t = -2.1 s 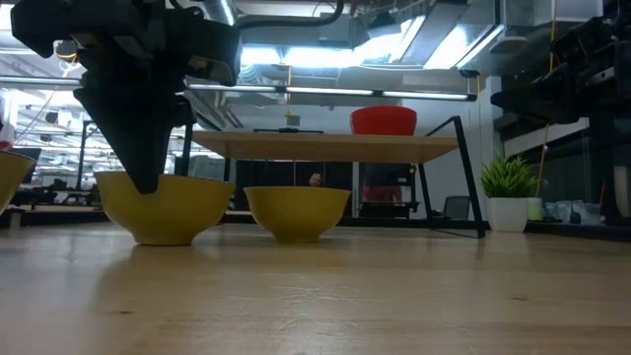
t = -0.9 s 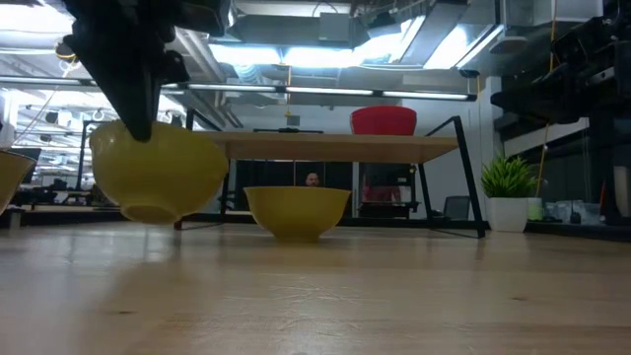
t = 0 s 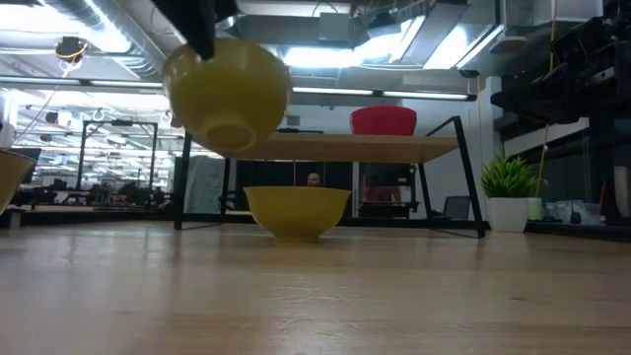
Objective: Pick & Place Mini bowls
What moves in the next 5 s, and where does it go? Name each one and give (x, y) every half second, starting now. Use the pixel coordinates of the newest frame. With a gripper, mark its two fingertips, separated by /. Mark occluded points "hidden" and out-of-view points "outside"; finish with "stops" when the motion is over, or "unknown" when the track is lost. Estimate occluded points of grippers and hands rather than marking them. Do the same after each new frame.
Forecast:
yellow mini bowl: (227, 95) (260, 61) (271, 53) (273, 55) (274, 59) (272, 68) (267, 77) (261, 85) (262, 95) (265, 105) (269, 115)
robot's left gripper: (212, 60)/(212, 60) (248, 32)/(248, 32) (262, 25)/(262, 25) (267, 34)/(267, 34) (268, 37)/(268, 37) (270, 50)/(270, 50) (266, 60)/(266, 60) (260, 68)/(260, 68) (261, 83)/(261, 83) (266, 99)/(266, 99) (270, 107)/(270, 107)

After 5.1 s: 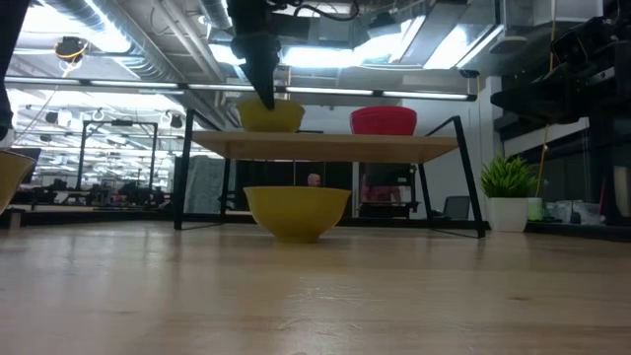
robot's left gripper: (270, 108)/(270, 108) (270, 105)/(270, 106) (271, 88)/(270, 89) (265, 62)/(263, 62) (210, 41)/(202, 36) (128, 3)/outside outside outside (19, 44)/outside (2, 83)/outside outside

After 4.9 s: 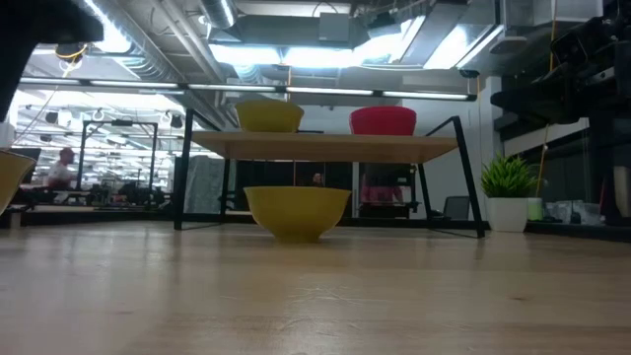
yellow mini bowl: (8, 181) (8, 181) (8, 181) (8, 181) (8, 181) (8, 181) (8, 181) (12, 176) (20, 166) (28, 156) (83, 105)
robot's left gripper: outside outside (26, 143)/outside outside outside outside outside outside outside outside outside

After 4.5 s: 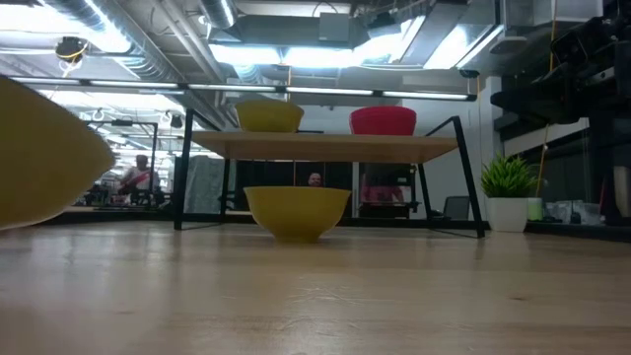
yellow mini bowl: (28, 156) (83, 105) (139, 54) (190, 12) (226, 9) (252, 15) (262, 28) (262, 44) (264, 58) (267, 70) (269, 82)
robot's left gripper: outside outside outside outside outside outside (253, 3)/(253, 3) (259, 27)/(259, 27) (263, 41)/(263, 41) (271, 60)/(271, 60) (269, 72)/(269, 72)

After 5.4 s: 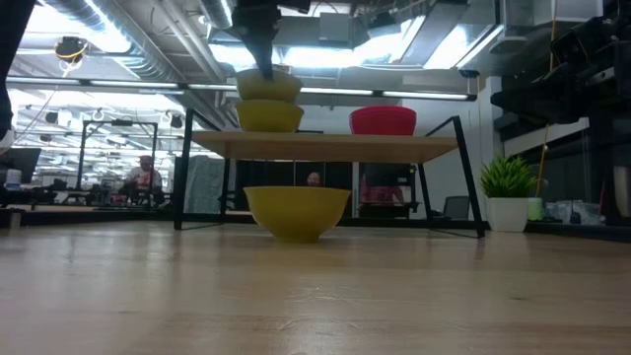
yellow mini bowl: (268, 90) (269, 93) (269, 99) (269, 103) (268, 106) stops
robot's left gripper: (268, 77)/(268, 77) (269, 80)/(269, 81) (271, 85)/(271, 85) (269, 94)/(269, 94) (268, 94)/(268, 95) (268, 94)/(268, 96) (266, 80)/(266, 80) (262, 81)/(262, 81) stops

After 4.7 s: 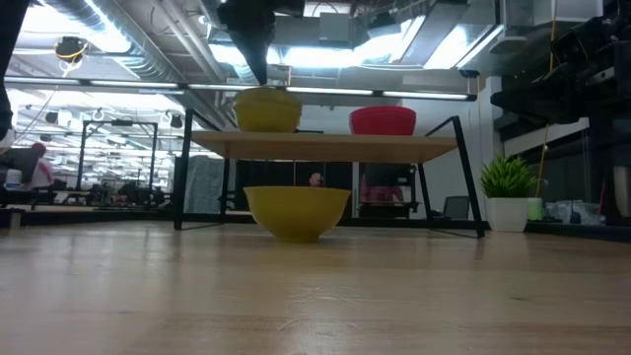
robot's left gripper: (263, 84)/(263, 84) (261, 85)/(261, 85) (260, 89)/(260, 89) (265, 88)/(265, 88) (266, 60)/(266, 60) (252, 63)/(252, 63) (254, 109)/(253, 109) (254, 133)/(249, 135) (278, 164)/(267, 173) (290, 186)/(282, 195) (280, 210)/(272, 219)

